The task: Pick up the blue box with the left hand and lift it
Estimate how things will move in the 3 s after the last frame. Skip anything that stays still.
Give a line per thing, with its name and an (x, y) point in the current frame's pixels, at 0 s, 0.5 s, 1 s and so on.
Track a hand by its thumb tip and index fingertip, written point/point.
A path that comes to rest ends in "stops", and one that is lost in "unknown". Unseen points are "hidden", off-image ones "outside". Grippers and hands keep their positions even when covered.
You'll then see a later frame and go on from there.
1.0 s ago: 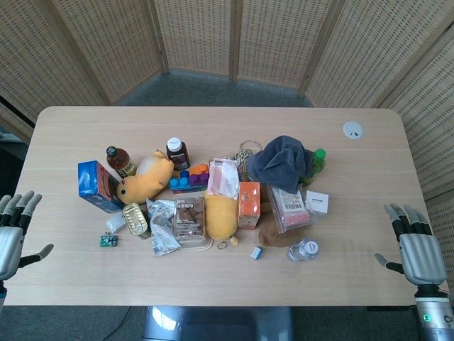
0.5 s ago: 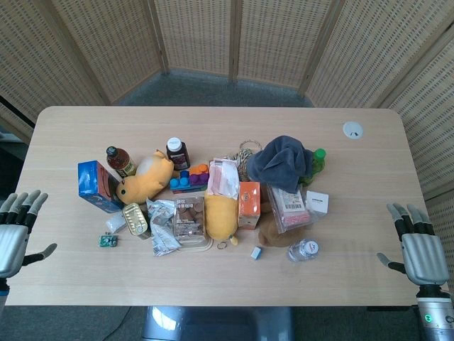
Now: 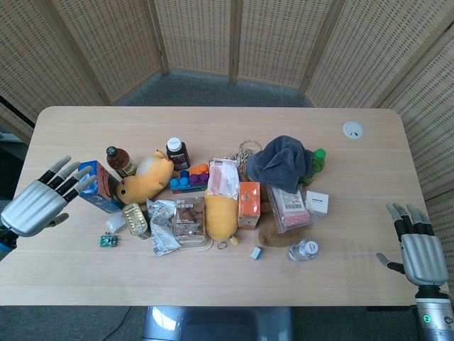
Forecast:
blue box: (100, 187) (100, 187) (100, 187) (100, 191) (100, 195) (101, 174) (111, 139)
orange plush animal with white belly: (146, 179) (146, 179) (146, 179) (146, 179) (148, 178) (155, 173) (157, 169)
dark bottle with white cap: (178, 154) (178, 154) (178, 154) (178, 154) (179, 154) (187, 152) (194, 150)
left hand: (68, 215)/(96, 177) (72, 199)/(97, 184) (85, 195)/(109, 180) (89, 195)/(113, 176) (89, 196)/(112, 179) (83, 182)/(102, 165) (79, 150)/(101, 128)

